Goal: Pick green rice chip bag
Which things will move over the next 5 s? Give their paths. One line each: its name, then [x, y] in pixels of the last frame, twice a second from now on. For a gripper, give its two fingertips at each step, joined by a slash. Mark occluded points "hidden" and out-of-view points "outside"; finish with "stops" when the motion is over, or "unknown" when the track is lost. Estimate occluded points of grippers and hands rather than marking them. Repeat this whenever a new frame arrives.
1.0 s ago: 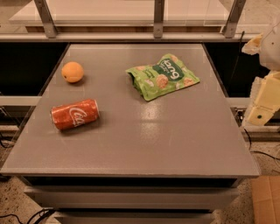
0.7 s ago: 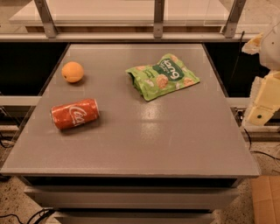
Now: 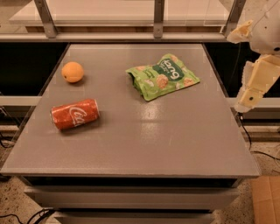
robot gripper: [228, 39]/[239, 110] [202, 35]/[222, 102] [171, 36]/[195, 97] [167, 35]/[193, 96] [158, 31]/[189, 90] [146, 32]/[183, 86] [136, 38]/[176, 87] [138, 46]/[173, 91] [141, 53]/[171, 95] [145, 62]/[171, 96] [150, 69]/[170, 93]

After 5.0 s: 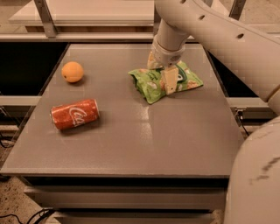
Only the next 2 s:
green rice chip bag: [164, 81] [164, 78] [160, 69] [158, 60] [158, 52]
robot gripper: [150, 69]/[170, 93] [151, 68]/[168, 89] [150, 60]/[164, 79] [150, 50]/[164, 70] [149, 41]/[165, 61]

